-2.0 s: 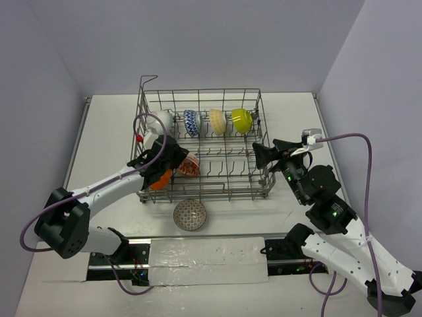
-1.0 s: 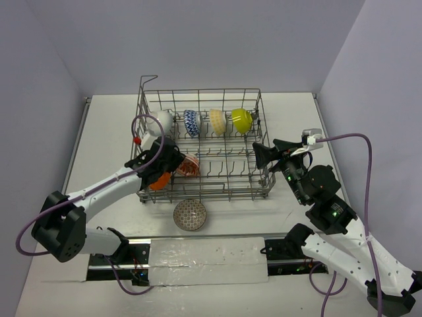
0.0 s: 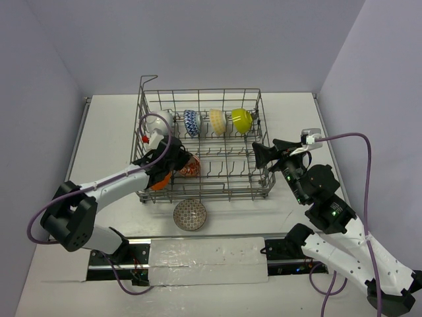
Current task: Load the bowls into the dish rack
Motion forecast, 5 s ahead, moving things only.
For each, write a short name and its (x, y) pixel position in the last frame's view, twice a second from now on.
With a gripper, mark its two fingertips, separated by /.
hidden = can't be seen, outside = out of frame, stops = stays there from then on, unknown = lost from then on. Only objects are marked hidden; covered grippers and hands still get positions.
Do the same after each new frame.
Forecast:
red and white patterned bowl: (189, 166) (189, 166) (187, 167) (185, 169) (186, 171) (185, 172) (183, 171) (181, 167) (180, 161) (183, 158) (186, 155)

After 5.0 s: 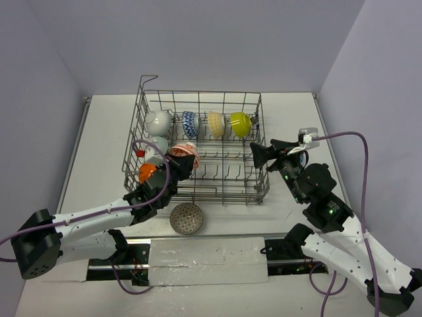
red and white patterned bowl: (186, 155) (186, 168) (183, 185) (181, 188) (181, 188) (180, 188) (179, 188) (179, 188) (178, 188) (175, 188) (179, 179)
robot's left gripper: (193, 155)/(193, 155) (195, 156)/(195, 156) (186, 149)/(186, 149) (195, 151)/(197, 150) (192, 154)/(198, 156) (190, 178)/(194, 180) (190, 187)/(197, 189) (191, 193)/(197, 195) (189, 193)/(192, 194) (188, 192)/(190, 192) (193, 183)/(194, 183)

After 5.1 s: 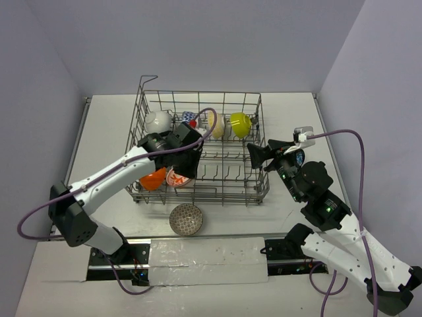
red and white patterned bowl: (179, 177) (184, 165) (186, 155) (190, 150) (191, 147) (191, 149) (188, 148) stops
robot's left gripper: (195, 176)/(196, 177) (187, 156)/(188, 156) (191, 149)/(192, 149) (190, 149)/(191, 149) (191, 144)/(192, 144) (192, 147)/(192, 147) (190, 145)/(191, 145) (184, 143)/(184, 143) stops
robot's right gripper: (248, 143)/(268, 139) (246, 143)/(266, 139) (245, 143)/(265, 139) (242, 143)/(263, 140) (240, 144)/(261, 140) (232, 146)/(251, 141) (218, 143)/(228, 139) (208, 143)/(214, 142) (202, 150)/(207, 150) (198, 149)/(203, 149) (195, 148)/(199, 148)

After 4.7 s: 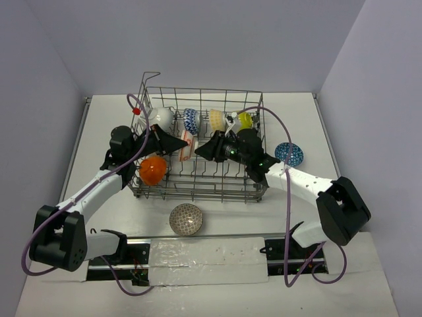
red and white patterned bowl: (188, 146) (188, 146) (189, 148) (191, 149) (192, 149) (192, 149) (191, 149) (189, 153) (185, 164) stops
robot's left gripper: (186, 143)/(187, 143) (186, 143)/(187, 143) (187, 144)/(187, 144) (191, 146)/(191, 146) (190, 147)/(192, 147) (190, 147)/(193, 146) (186, 146)/(190, 145) (186, 146)/(191, 145) (181, 157)/(186, 156) (177, 158)/(185, 156) (171, 158)/(183, 155)
robot's right gripper: (196, 150)/(200, 150) (194, 148)/(196, 147) (195, 149)/(196, 149) (198, 151)/(199, 151) (200, 150)/(201, 150) (201, 150)/(201, 150) (199, 149)/(200, 149) (198, 148)/(198, 148) (196, 143)/(196, 143) (197, 140)/(200, 140) (198, 143)/(203, 141)

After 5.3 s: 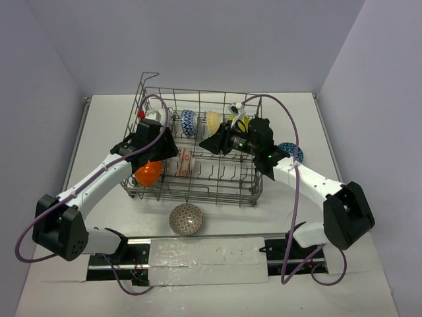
red and white patterned bowl: (185, 163) (185, 163) (185, 163) (185, 163) (185, 163) (185, 163) (189, 160) (191, 158) stops
wire dish rack: (196, 149) (196, 149) (196, 149) (196, 149) (196, 149) (196, 149) (197, 144) (198, 141) stops
orange bowl: (148, 171) (148, 171) (148, 171) (148, 171) (148, 171) (148, 171) (153, 171) (157, 172) stops
robot's left gripper: (164, 154)/(177, 150) (166, 155)/(180, 152) (161, 153)/(176, 150) (136, 145)/(153, 140) (118, 153)/(135, 147) (112, 157)/(129, 150) (123, 158)/(125, 157) (130, 158)/(132, 157) (132, 160)/(136, 159) (133, 162)/(137, 162) (134, 163)/(138, 162)
robot's right gripper: (200, 143)/(205, 141) (203, 148)/(208, 146) (199, 157)/(206, 154) (194, 158)/(202, 155) (194, 158)/(202, 155) (194, 160)/(201, 157) (194, 160)/(201, 157) (192, 161)/(200, 158) (191, 159)/(201, 157) (187, 157)/(200, 155) (187, 155)/(201, 154)

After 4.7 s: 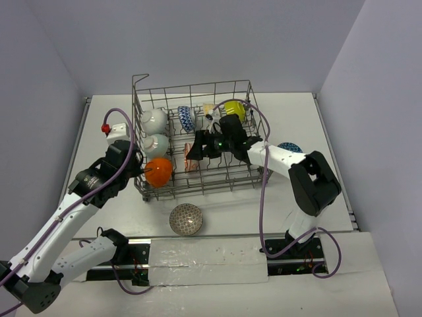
robot's right gripper: (187, 156)/(201, 154) (187, 155)/(201, 153) (189, 153)/(206, 151) (184, 156)/(203, 153) (182, 158)/(201, 155) (181, 158)/(200, 156) (180, 158)/(198, 156) (178, 158)/(195, 156) (177, 157)/(195, 154) (171, 146)/(190, 142) (181, 145)/(201, 141)

